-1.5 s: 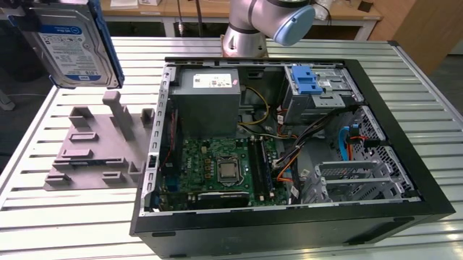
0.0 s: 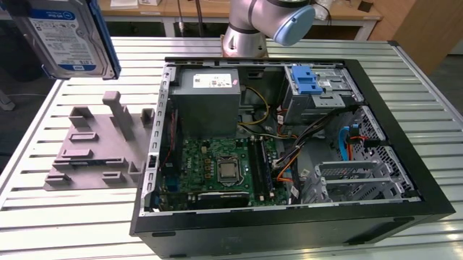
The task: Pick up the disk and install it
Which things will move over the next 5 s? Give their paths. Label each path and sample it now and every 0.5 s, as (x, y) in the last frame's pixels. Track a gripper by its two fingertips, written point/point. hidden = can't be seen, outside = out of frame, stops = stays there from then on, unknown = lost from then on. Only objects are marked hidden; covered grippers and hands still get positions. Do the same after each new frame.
hard drive in blue caddy: (62, 28) (64, 27) (65, 26) (66, 25) (68, 25) (70, 25) (71, 25) (73, 25) (74, 25) (77, 25) (80, 25)
robot gripper: (17, 15)/(22, 9) (19, 14)/(24, 8) (20, 13)/(26, 7) (22, 12)/(28, 6) (24, 11)/(30, 5) (27, 11)/(33, 5) (29, 11)/(35, 5) (31, 11)/(37, 5) (33, 11)/(39, 5) (36, 11)/(42, 5) (39, 11)/(44, 5)

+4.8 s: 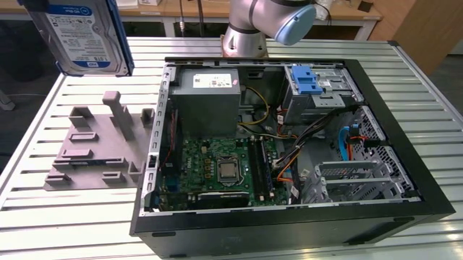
hard drive in blue caddy: (79, 25) (80, 25) (82, 25) (84, 25) (85, 25) (87, 25) (88, 25) (90, 25) (91, 25) stops
robot gripper: (38, 11)/(43, 5) (40, 11)/(45, 5) (42, 11)/(47, 5) (44, 11)/(49, 5) (46, 11)/(51, 5) (47, 11)/(52, 5) (49, 11)/(54, 5) (51, 11)/(56, 5) (52, 11)/(58, 5) stops

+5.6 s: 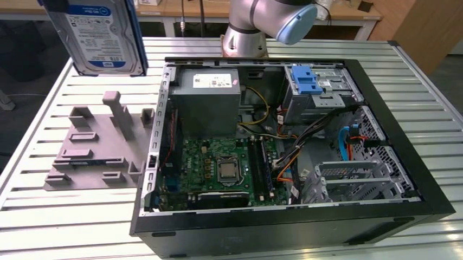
hard drive in blue caddy: (96, 25) (97, 25) (98, 25) (100, 25) (101, 25) (102, 25) (103, 25) (104, 25) (105, 25) (108, 25) (111, 25)
robot gripper: (59, 12)/(64, 6) (60, 12)/(65, 6) (62, 12)/(66, 6) (63, 12)/(67, 6) (64, 12)/(69, 6) (66, 12)/(70, 6) (67, 12)/(71, 6) (68, 12)/(72, 6) (69, 12)/(73, 6) (72, 12)/(76, 6) (76, 12)/(80, 6)

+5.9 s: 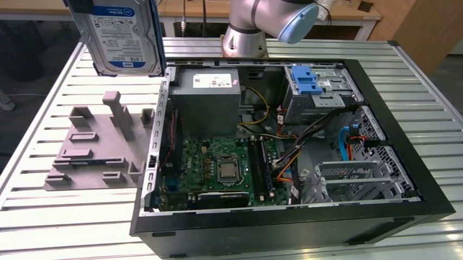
hard drive in blue caddy: (118, 25) (120, 26) (125, 27) (132, 28) (132, 28) (133, 28) (135, 29) (137, 29) (140, 29) (142, 29) (144, 29)
robot gripper: (83, 12)/(88, 6) (86, 14)/(90, 8) (92, 15)/(95, 9) (100, 17)/(103, 11) (100, 17)/(103, 11) (100, 17)/(104, 11) (103, 17)/(106, 11) (106, 17)/(109, 11) (108, 17)/(112, 11) (111, 17)/(114, 11) (113, 17)/(117, 11)

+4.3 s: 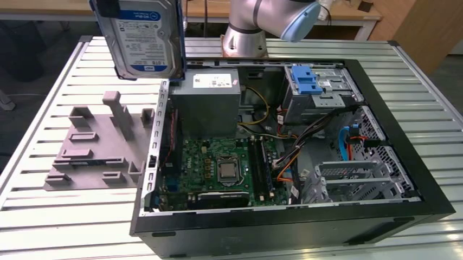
hard drive in blue caddy: (141, 29) (143, 29) (145, 29) (147, 29) (149, 29) (151, 29) (154, 30) (158, 30) (164, 31) (168, 33) (173, 37)
robot gripper: (110, 17)/(114, 11) (112, 17)/(116, 11) (114, 17)/(118, 11) (116, 17)/(120, 12) (119, 17)/(122, 12) (121, 17)/(124, 12) (124, 17)/(127, 12) (128, 17)/(131, 12) (135, 19)/(137, 13) (139, 22)/(142, 16) (144, 26)/(146, 20)

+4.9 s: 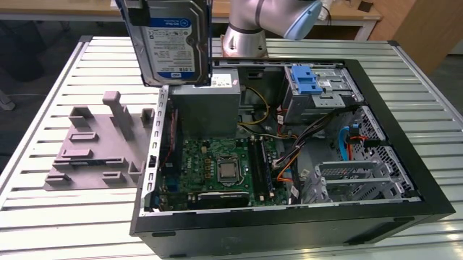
hard drive in blue caddy: (171, 36) (183, 39) (198, 42) (216, 44) (224, 44) (228, 45) (229, 45) (231, 45) (232, 45) stops
robot gripper: (141, 25)/(144, 19) (154, 29)/(157, 23) (170, 32)/(172, 25) (191, 34)/(192, 28) (199, 35)/(200, 29) (204, 35)/(205, 29) (205, 35)/(206, 29) (207, 35)/(208, 29) (208, 35)/(209, 29) stops

